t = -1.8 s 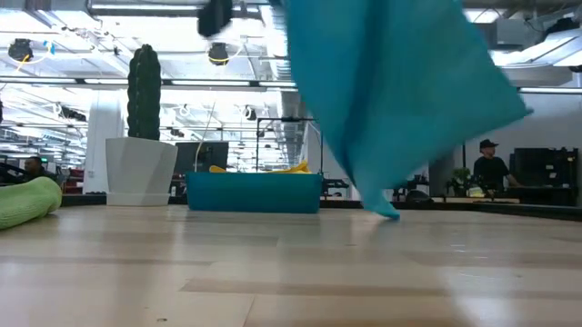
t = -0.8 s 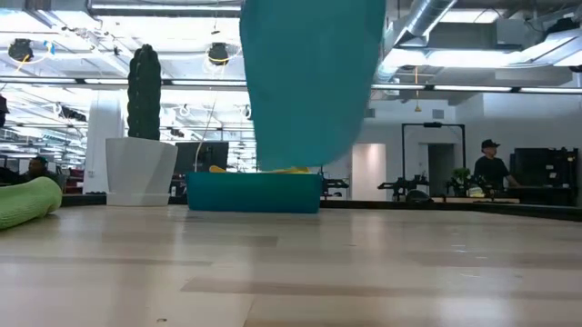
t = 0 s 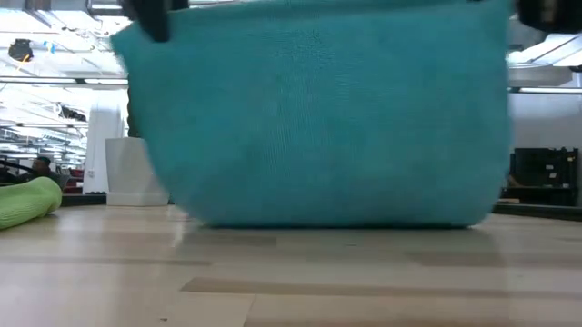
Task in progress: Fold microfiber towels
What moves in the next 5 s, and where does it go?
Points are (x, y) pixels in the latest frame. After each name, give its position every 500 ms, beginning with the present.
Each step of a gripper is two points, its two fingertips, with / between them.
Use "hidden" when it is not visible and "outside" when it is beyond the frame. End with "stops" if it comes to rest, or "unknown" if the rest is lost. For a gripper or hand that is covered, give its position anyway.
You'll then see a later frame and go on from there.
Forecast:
blue microfiber towel: (324, 114) (316, 135) (309, 155) (309, 144) (320, 85) (342, 90) (366, 133) (385, 172) (384, 188) (378, 199) (375, 208)
robot's left gripper: (156, 43)/(156, 43) (93, 61)/(93, 61) outside outside outside outside (79, 26)/(79, 26) (210, 110)/(210, 110) (222, 122)/(222, 122) (238, 140)/(238, 140) (255, 153)/(255, 153)
robot's right gripper: (474, 3)/(474, 4) outside outside outside outside outside outside outside (560, 117)/(560, 117) (541, 123)/(541, 123) (549, 174)/(549, 174)

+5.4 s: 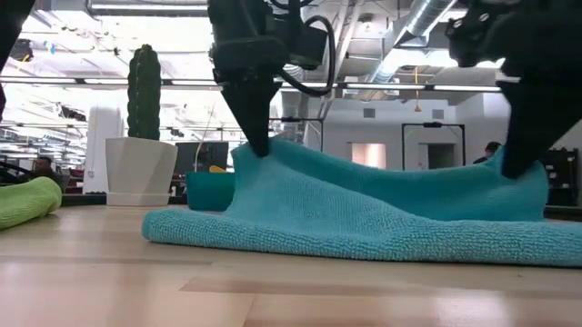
blue microfiber towel: (375, 214) (369, 207) (354, 194) (359, 191) (370, 195) (373, 200) (374, 211) (369, 218) (362, 228) (362, 234) (362, 234)
robot's left gripper: (259, 155)/(259, 155) (214, 153)/(214, 153) (240, 62)/(240, 62) (213, 123)/(213, 123) (206, 135)/(206, 135) (226, 137)/(226, 137) (219, 171)/(220, 171) (224, 179)/(225, 180) (224, 177)/(233, 183) (253, 125)/(264, 121) (256, 96)/(256, 68)
robot's right gripper: (508, 174)/(509, 174) (514, 177)/(514, 177) (530, 172)/(530, 172) (558, 149)/(558, 150) outside (564, 170)/(565, 170) (525, 179)/(527, 179) (502, 179)/(508, 178) (485, 181)/(499, 177) (463, 88)/(476, 97) outside/(567, 14)

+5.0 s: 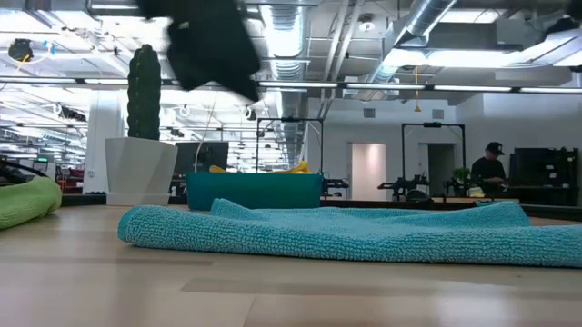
blue microfiber towel: (362, 234) (357, 235) (350, 237) (336, 239) (330, 241) (326, 240) (323, 240) (319, 240) stops
robot's left gripper: (256, 96)/(256, 68) (174, 211)/(171, 206) (118, 264)/(104, 261) (156, 196)/(153, 187) (165, 256)/(161, 252) (125, 266)/(115, 269) (181, 145)/(179, 134) (318, 137)/(328, 111) (312, 172)/(322, 150) (323, 102)/(332, 72) (432, 101)/(440, 92)
robot's right gripper: outside/(567, 14) outside outside (550, 179)/(544, 187) outside outside (574, 88)/(551, 101) outside outside outside outside

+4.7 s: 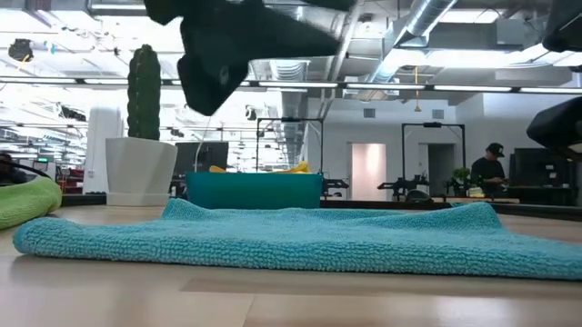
blue microfiber towel: (318, 240) (316, 239) (314, 240) (311, 244) (311, 249) (322, 254) (327, 256) (327, 257) (328, 252) (329, 236) (326, 232)
robot's left gripper: (341, 47)/(352, 12) (449, 168)/(450, 168) (410, 238)/(410, 238) (398, 289)/(398, 289) (433, 191)/(433, 191) (461, 191)/(461, 191) (437, 231)/(437, 231) (385, 278)/(385, 278) (404, 170)/(404, 170) (337, 245)/(337, 245) (326, 207)/(326, 207)
robot's right gripper: outside outside outside outside outside outside outside outside (488, 185)/(487, 185) (441, 234)/(441, 233) (426, 187)/(425, 186)

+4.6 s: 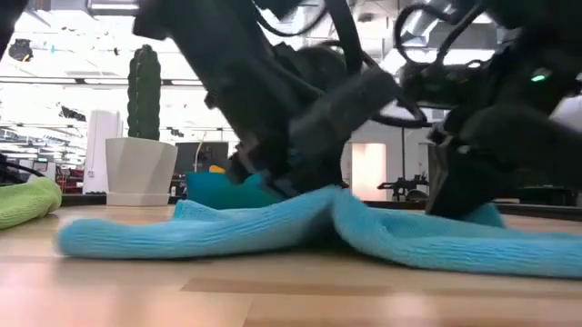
blue microfiber towel: (329, 233) (325, 232) (321, 231) (321, 231) (322, 232) (322, 232) (322, 232) (322, 233) (323, 220) (319, 216) (318, 213)
robot's left gripper: (339, 242)/(339, 242) (319, 178)/(319, 178) (466, 157)/(466, 157) (444, 221)/(444, 221) (420, 229)/(420, 229) (411, 241)/(411, 241) (422, 168)/(422, 168) (382, 236)/(382, 236) (367, 251)/(367, 251) (363, 207)/(363, 207) (243, 192)/(243, 192)
robot's right gripper: (428, 232)/(428, 231) (433, 161)/(433, 160) (550, 191)/(548, 191) (580, 237)/(577, 237) outside/(568, 185) outside/(536, 229) outside/(559, 258) (568, 262)/(557, 258) (507, 176)/(501, 176) (411, 149)/(407, 149) (406, 137)/(402, 138)

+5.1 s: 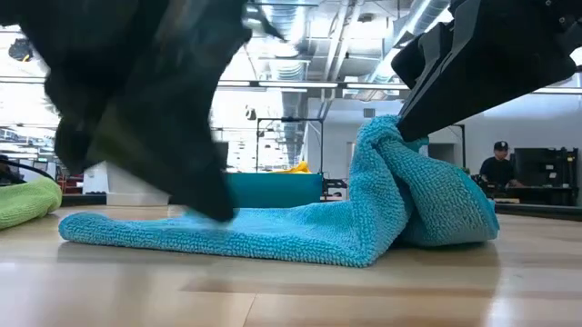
blue microfiber towel: (318, 213) (311, 216) (305, 220) (289, 228) (289, 227) (295, 221) (300, 215) (303, 212) (306, 210) stops
robot's left gripper: (225, 222)/(225, 222) (227, 247)/(227, 247) (233, 247)/(233, 247) (241, 225)/(241, 225) (327, 134)/(327, 134) (356, 178)/(356, 178) (333, 216)/(333, 216) (319, 224)/(319, 224) (308, 231)/(308, 231) (308, 232)/(308, 232) (299, 242)/(299, 242)
robot's right gripper: (405, 133)/(401, 134) (364, 121)/(361, 122) (337, 158)/(334, 158) (334, 213)/(331, 212) (337, 205)/(324, 203) (341, 176)/(327, 178) (428, 116)/(400, 126) (506, 196)/(462, 181) (496, 252)/(463, 234) (473, 213)/(469, 211) (431, 171)/(429, 170)

